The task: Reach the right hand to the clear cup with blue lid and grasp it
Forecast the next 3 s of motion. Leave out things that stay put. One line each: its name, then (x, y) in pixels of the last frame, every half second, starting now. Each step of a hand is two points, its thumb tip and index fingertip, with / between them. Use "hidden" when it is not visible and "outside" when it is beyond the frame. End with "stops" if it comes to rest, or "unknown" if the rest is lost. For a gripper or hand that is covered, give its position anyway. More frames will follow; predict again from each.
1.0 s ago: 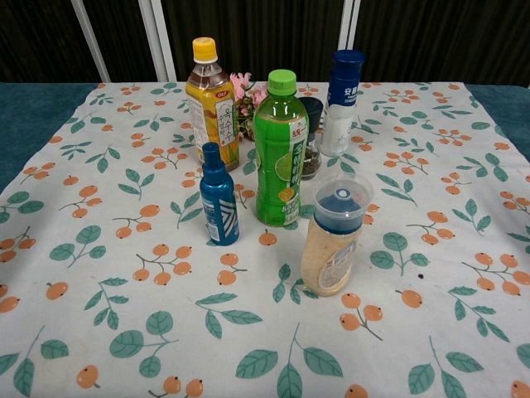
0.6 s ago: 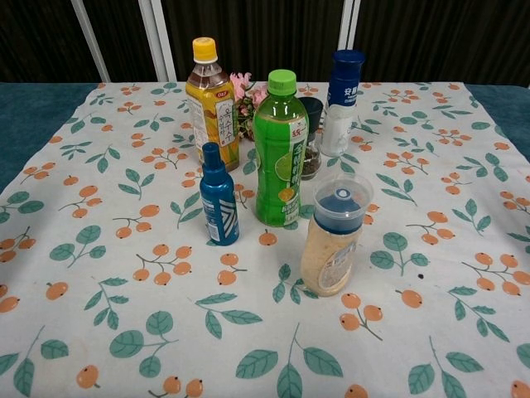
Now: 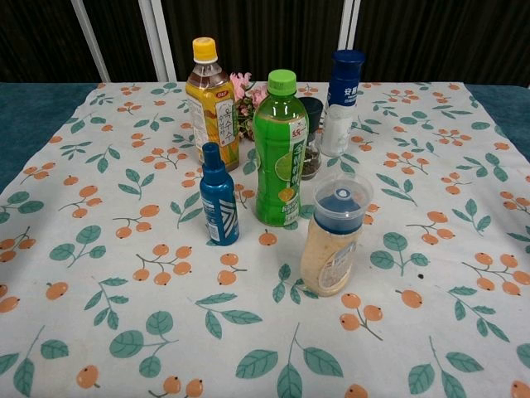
five-fingered robot hand: outside outside (520, 259)/(468, 142) (422, 279)/(375, 176) (365, 285)/(338, 195) (342, 270)/(337, 210) (339, 266)/(341, 214)

